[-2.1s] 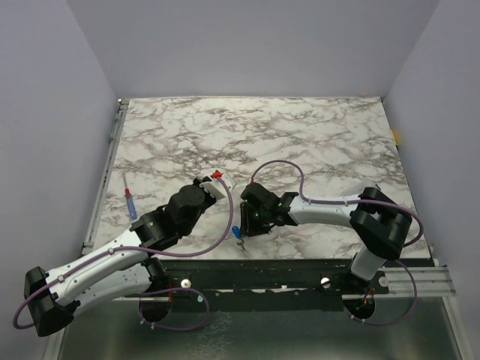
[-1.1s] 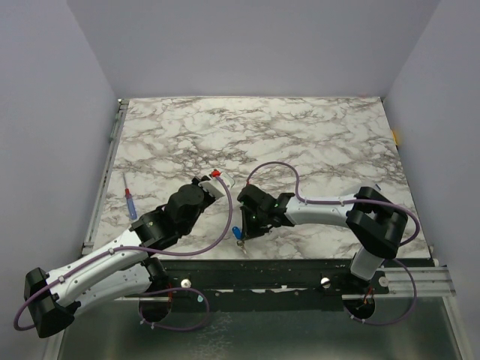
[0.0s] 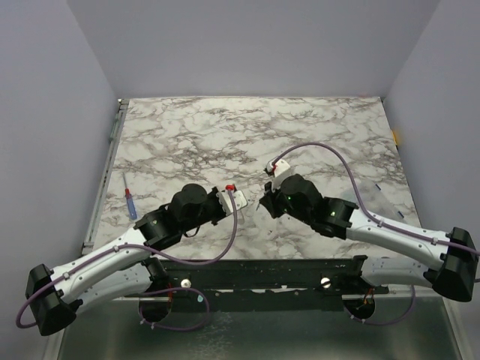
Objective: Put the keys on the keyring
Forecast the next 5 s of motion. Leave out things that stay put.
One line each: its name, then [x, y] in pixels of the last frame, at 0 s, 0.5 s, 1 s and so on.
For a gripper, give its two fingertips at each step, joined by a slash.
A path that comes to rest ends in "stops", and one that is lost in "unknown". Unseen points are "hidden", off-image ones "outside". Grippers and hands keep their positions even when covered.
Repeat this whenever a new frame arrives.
key with blue tag: [260, 203] [269, 190] [262, 208] [260, 216] [260, 225] [260, 230] [259, 233] [259, 233] [259, 230] [258, 227] [260, 220]
metal keyring plate with rings: [241, 214] [251, 224] [255, 232] [257, 238] [257, 242] [257, 245] [257, 246] [257, 246] [257, 245] [257, 243] [257, 240]
robot's left gripper: [235, 200]/[235, 200] [250, 212]/[250, 212] [255, 222]/[255, 222] [256, 228]/[256, 228] [257, 231]/[257, 231] [257, 234]/[257, 234] [257, 235]/[257, 235] [257, 235]/[257, 235] [257, 231]/[257, 231] [256, 228]/[256, 228] [256, 226]/[256, 226]
robot's right gripper: [262, 198]/[262, 198] [269, 183]/[269, 183] [261, 202]/[261, 202] [261, 211]/[261, 211] [262, 220]/[262, 220] [260, 226]/[260, 226] [260, 230]/[260, 230] [261, 232]/[261, 232] [263, 230]/[263, 230] [262, 228]/[262, 228] [262, 226]/[262, 226]

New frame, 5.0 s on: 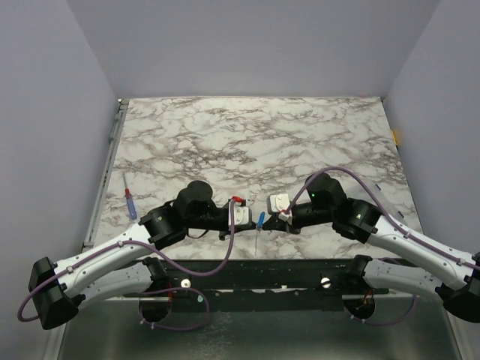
key with blue tag: [260, 220] [262, 219] [264, 226] [266, 219] [266, 219] [267, 218] [267, 213] [263, 211] [258, 223] [260, 229] [260, 228]
metal keyring plate with rings: [257, 240] [257, 236] [259, 240] [265, 232] [265, 232] [265, 232] [259, 224] [250, 220] [250, 235] [259, 243] [264, 239]
robot's left gripper: [256, 227]/[256, 227] [257, 221]/[257, 221] [259, 212]/[259, 212] [253, 202]/[256, 206] [242, 205]/[248, 208] [240, 207]/[247, 210] [240, 202]/[248, 205] [245, 184]/[258, 196] [245, 199]/[249, 211] [253, 219]/[253, 226] [257, 221]/[257, 226]
robot's right gripper: [262, 227]/[262, 227] [263, 220]/[263, 219] [262, 217]/[262, 212] [268, 199]/[279, 188] [276, 210]/[288, 207] [278, 217]/[280, 216] [276, 201]/[276, 201] [268, 204]/[268, 204] [264, 220]/[264, 220] stops

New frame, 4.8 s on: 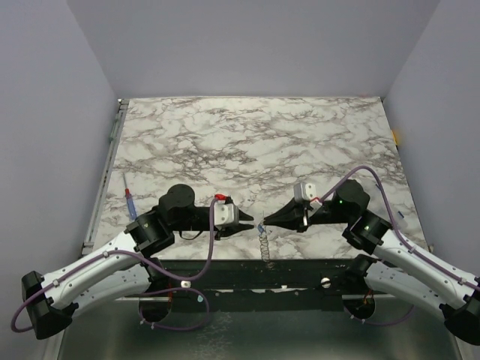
metal keyring plate with rings: [264, 240] [264, 237] [265, 236] [264, 236] [263, 234] [266, 235] [264, 224] [263, 231] stops
robot's left gripper: [254, 221]/[255, 227] [257, 215]/[258, 219] [260, 208]/[261, 217] [259, 208]/[261, 220] [255, 207]/[258, 221] [261, 215]/[263, 223] [264, 219]/[264, 219] [263, 218]/[263, 218] [261, 218]/[261, 218] [261, 219]/[261, 219] [257, 207]/[261, 229]
robot's right gripper: [264, 220]/[264, 220] [265, 218]/[265, 218] [263, 217]/[263, 217] [263, 218]/[263, 218] [263, 218]/[263, 218] [263, 218]/[263, 218] [264, 216]/[264, 216] [264, 214]/[264, 205] [265, 218]/[265, 212] [263, 219]/[263, 218] [263, 218]/[263, 218]

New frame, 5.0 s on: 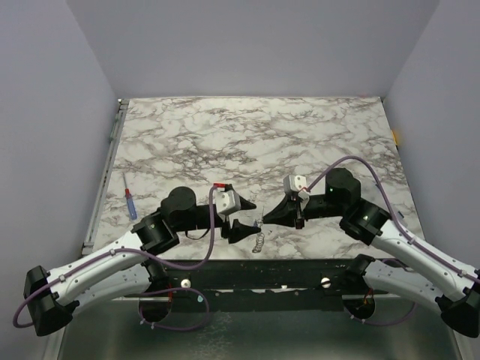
key with blue tag: [257, 223] [257, 223] [260, 221] [259, 216] [258, 210] [259, 210] [260, 212] [260, 214] hidden hidden [241, 198]
metal keyring plate with rings: [259, 230] [259, 227] [270, 225] [262, 223] [262, 220] [261, 218] [262, 219] [263, 219] [261, 224] [250, 200] [239, 177]
robot's left gripper: [257, 208]/[261, 229] [251, 207]/[255, 218] [257, 212]/[259, 220] [254, 208]/[258, 222] [250, 209]/[254, 217] [254, 206]/[259, 215] [255, 199]/[260, 211] [257, 202]/[259, 211] [260, 209]/[260, 209] [239, 189]/[252, 203] [204, 180]/[225, 185]
robot's right gripper: [263, 218]/[263, 218] [263, 216]/[263, 216] [263, 214]/[263, 214] [264, 209]/[264, 209] [263, 201]/[263, 201] [263, 200]/[263, 200] [263, 202]/[263, 202] [262, 205]/[262, 205] [263, 204]/[263, 204] [264, 197]/[266, 194] [246, 190]/[261, 184]

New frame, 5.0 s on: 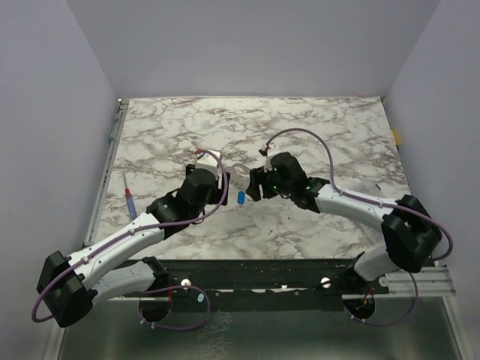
key with blue tag: [241, 198] [241, 198] [241, 198] hidden [254, 196] [250, 196] [248, 198] stops
robot's left gripper: [205, 181]/[226, 186] [182, 177]/[204, 178] [180, 176]/[202, 178] [180, 176]/[202, 178] [180, 177]/[202, 178] [180, 177]/[202, 179] [180, 177]/[202, 179] [181, 177]/[203, 180] [184, 177]/[206, 181] [220, 178]/[234, 188] [260, 173]/[266, 183]
robot's right gripper: [247, 190]/[261, 185] [230, 198]/[244, 196] [236, 196]/[249, 195] [242, 197]/[257, 194] [243, 190]/[258, 186] [250, 192]/[254, 191] [249, 192]/[249, 192] [243, 194]/[252, 191] [243, 190]/[255, 185] [283, 170]/[303, 172] [288, 173]/[308, 176]

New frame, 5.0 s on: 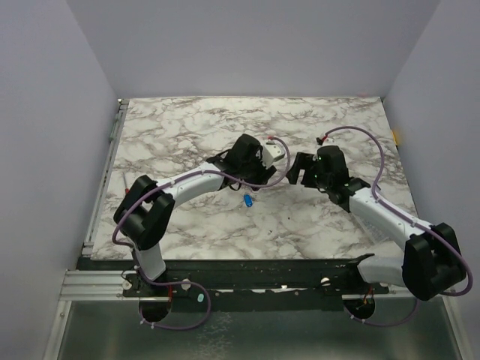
robot's left gripper: [260, 173]/[266, 183] [250, 185]/[255, 193] [246, 183]/[251, 189] [247, 186]/[248, 188] [251, 183]/[251, 183] [255, 160]/[255, 160] [254, 151]/[254, 151] [257, 151]/[257, 151] [258, 160]/[258, 160] [257, 162]/[257, 162] [254, 162]/[254, 162]
robot's right gripper: [288, 173]/[308, 176] [286, 174]/[308, 177] [284, 175]/[306, 178] [283, 176]/[305, 179] [284, 176]/[305, 179] [283, 169]/[301, 164] [265, 194]/[276, 172] [260, 178]/[265, 165] [259, 173]/[262, 163] [255, 172]/[257, 166] [253, 167]/[253, 167]

